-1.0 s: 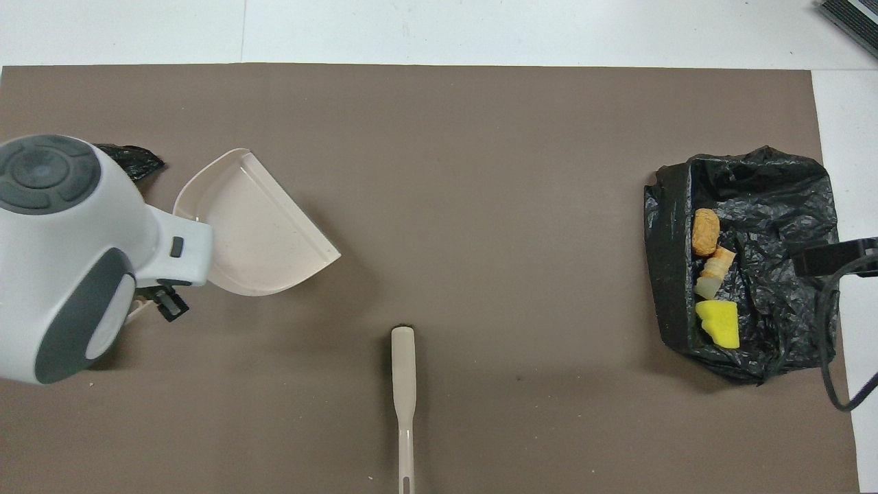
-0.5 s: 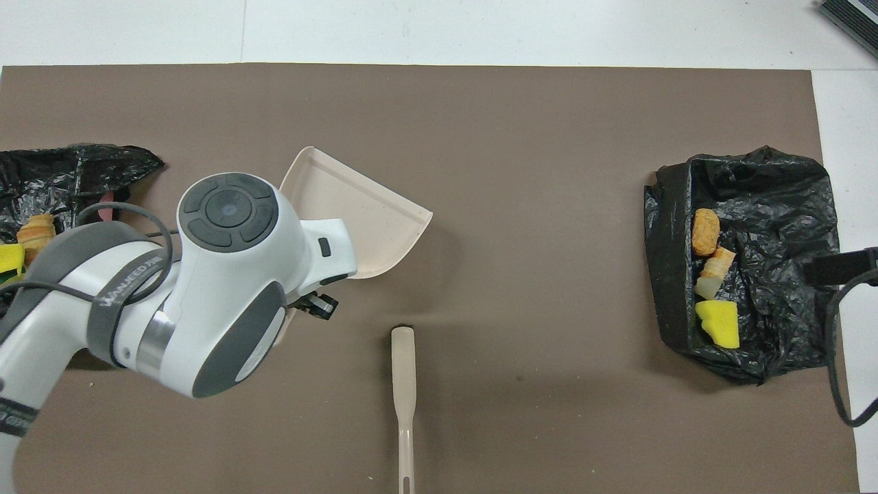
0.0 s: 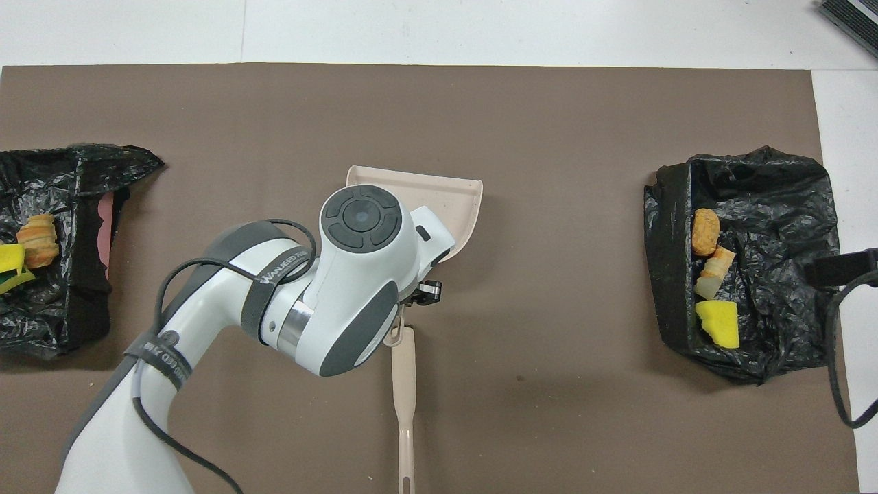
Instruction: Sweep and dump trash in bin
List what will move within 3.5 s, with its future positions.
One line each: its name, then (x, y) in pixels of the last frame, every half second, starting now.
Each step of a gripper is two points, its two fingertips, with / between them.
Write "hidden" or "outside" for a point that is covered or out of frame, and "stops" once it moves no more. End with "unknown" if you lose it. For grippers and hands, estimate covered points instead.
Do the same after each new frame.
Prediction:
robot's left gripper: (407, 299)/(388, 296) (429, 295)/(412, 294) (434, 275)/(391, 276) (378, 229)/(324, 238) (283, 192)/(227, 195) (173, 183)/(115, 179) (115, 195)/(49, 194) (83, 228)/(8, 233)

